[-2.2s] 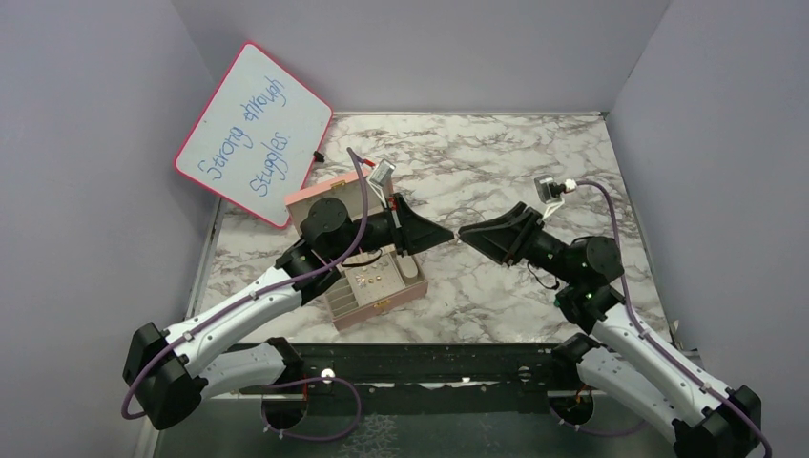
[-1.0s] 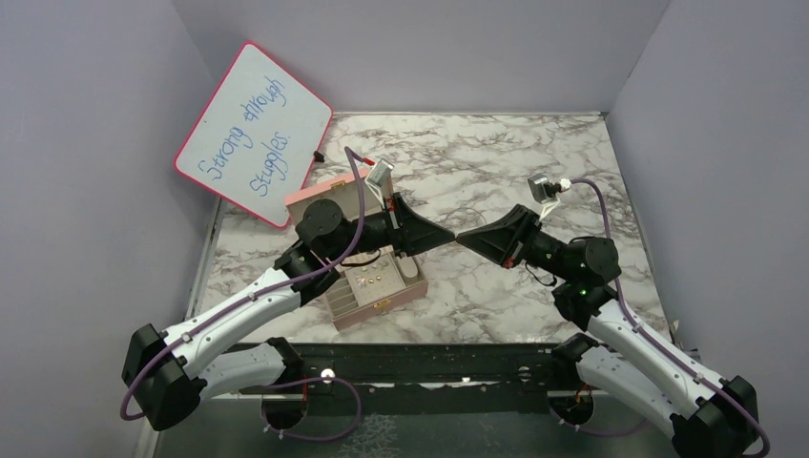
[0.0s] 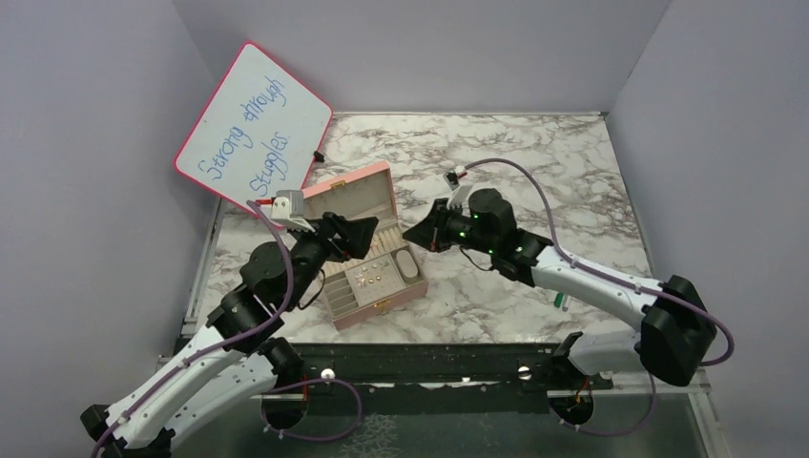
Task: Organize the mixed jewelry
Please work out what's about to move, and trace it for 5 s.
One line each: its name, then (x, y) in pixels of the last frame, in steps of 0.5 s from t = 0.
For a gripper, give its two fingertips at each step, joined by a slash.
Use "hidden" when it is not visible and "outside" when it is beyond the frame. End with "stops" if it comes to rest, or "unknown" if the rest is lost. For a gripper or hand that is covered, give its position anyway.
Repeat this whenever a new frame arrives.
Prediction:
small gold ring: (402, 237) (387, 240) stops
robot's left gripper: (345, 216)/(376, 217) (327, 225)/(362, 227) (326, 226)/(361, 228) (326, 226)/(361, 228) (326, 226)/(361, 228) (326, 226)/(362, 228) (326, 226)/(362, 229) (332, 230)/(367, 233) (340, 236)/(374, 238) stops
robot's right gripper: (406, 233)/(406, 233) (387, 230)/(387, 230) (387, 235)/(387, 235) (385, 235)/(385, 235) (384, 234)/(388, 234) (387, 231)/(392, 229) (398, 225)/(410, 224) (466, 225)/(481, 230) (455, 236)/(468, 233) (441, 237)/(452, 230) (446, 235)/(452, 231)

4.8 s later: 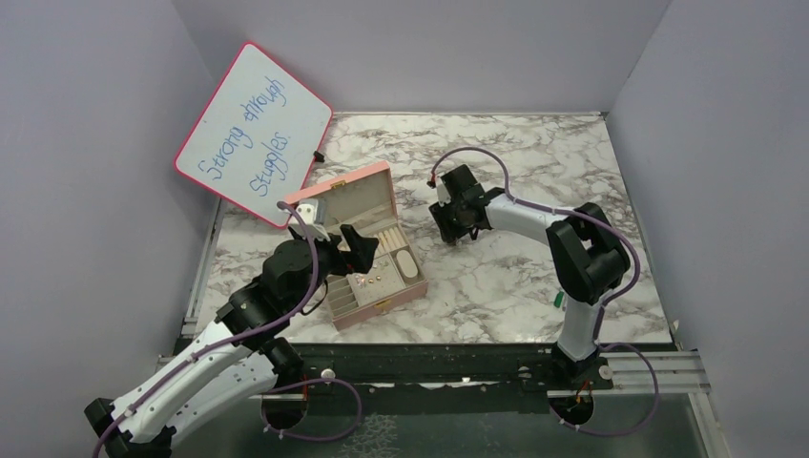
thin silver necklace: (432, 232) (432, 232) (436, 229) (425, 251) (416, 259) (412, 250) (409, 236) (411, 226) (410, 224) (399, 219) (379, 206)
robot's left gripper: (342, 236)/(376, 239) (346, 234)/(380, 237) (363, 232)/(393, 230) (390, 231)/(414, 221) (410, 234)/(413, 233) (409, 231)/(409, 231) (402, 225)/(402, 225) (404, 220)/(404, 220) (402, 220)/(405, 220) (369, 218)/(398, 221) (313, 208)/(348, 206)
robot's right gripper: (444, 238)/(455, 231) (447, 234)/(449, 233) (450, 217)/(453, 216) (425, 255)/(426, 253) (414, 265)/(414, 263) (410, 262)/(414, 247) (417, 238)/(428, 231) (412, 227)/(417, 225) (414, 224)/(414, 224) (413, 222)/(413, 222) (391, 206)/(391, 206)

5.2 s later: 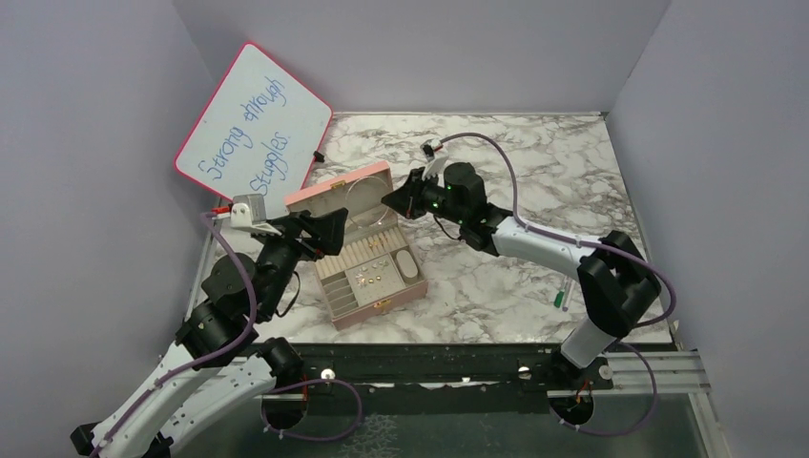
robot's left gripper: (310, 210)/(345, 208) (310, 211)/(345, 209) (312, 211)/(347, 210) (313, 213)/(349, 211) (314, 214)/(349, 212) (316, 216)/(351, 214) (325, 227)/(359, 222) (328, 232)/(361, 225) (329, 234)/(362, 227) (332, 238)/(365, 231) (333, 242)/(366, 234)
robot's right gripper: (383, 200)/(383, 200) (380, 197)/(380, 197) (379, 195)/(379, 194) (376, 196)/(377, 196) (372, 200)/(374, 199) (376, 200)/(388, 199) (393, 196)/(400, 201) (387, 205)/(393, 212) (379, 206)/(386, 215) (377, 205)/(385, 215) (375, 211)/(378, 216)

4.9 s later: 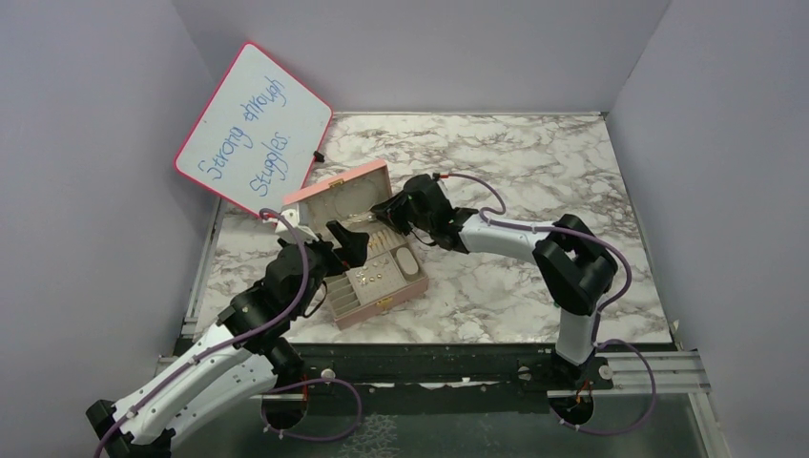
robot's left gripper: (333, 242)/(366, 234) (341, 245)/(369, 235) (358, 227)/(372, 222) (358, 207)/(364, 206) (358, 204)/(362, 203) (361, 206)/(365, 205) (365, 207)/(367, 206) (367, 207)/(368, 207) (364, 209)/(365, 209) (361, 202)/(365, 201) (330, 199)/(365, 194)
robot's right gripper: (375, 208)/(379, 214) (376, 214)/(376, 214) (377, 216)/(377, 216) (378, 217)/(378, 217) (378, 219)/(378, 219) (380, 224)/(380, 224) (382, 227)/(382, 227) (384, 227)/(384, 227) (381, 214)/(383, 213) (393, 210)/(400, 210) (399, 221)/(413, 221)

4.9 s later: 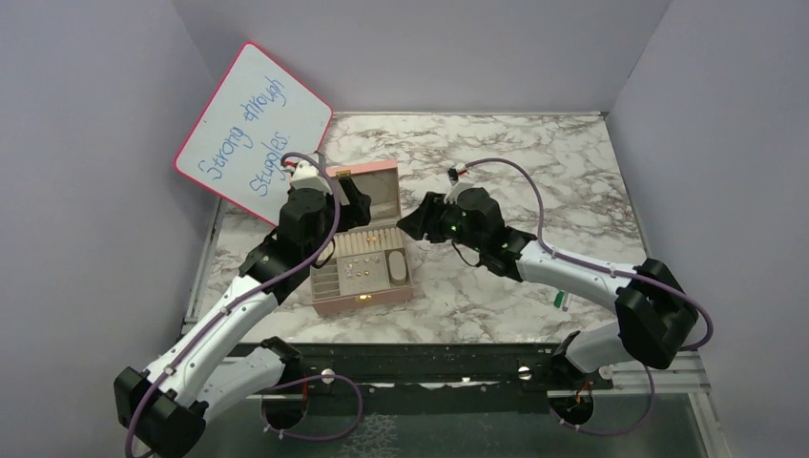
pink jewelry box: (355, 238) (355, 238) (356, 243) (359, 257) (360, 266) stops
robot's left gripper: (335, 201)/(367, 196) (313, 155)/(354, 150) (310, 154)/(348, 148) (309, 179)/(347, 175) (304, 236)/(341, 230) (309, 283)/(326, 279) (312, 286)/(318, 285) stops
robot's right gripper: (399, 222)/(413, 222) (391, 173)/(408, 175) (374, 156)/(392, 157) (390, 195)/(403, 192) (421, 254)/(436, 250) (415, 277)/(430, 275) (416, 283)/(426, 281) (407, 265)/(420, 261) (406, 273)/(411, 272) stops

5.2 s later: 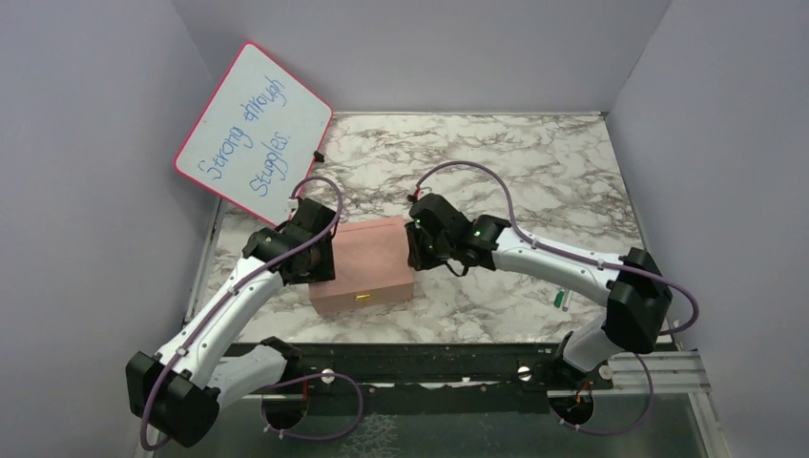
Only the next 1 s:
robot's left gripper: (309, 277)/(328, 275) (264, 219)/(308, 211) (228, 210)/(277, 202)
robot's right gripper: (411, 260)/(418, 258) (473, 205)/(511, 198) (526, 191)/(570, 188)

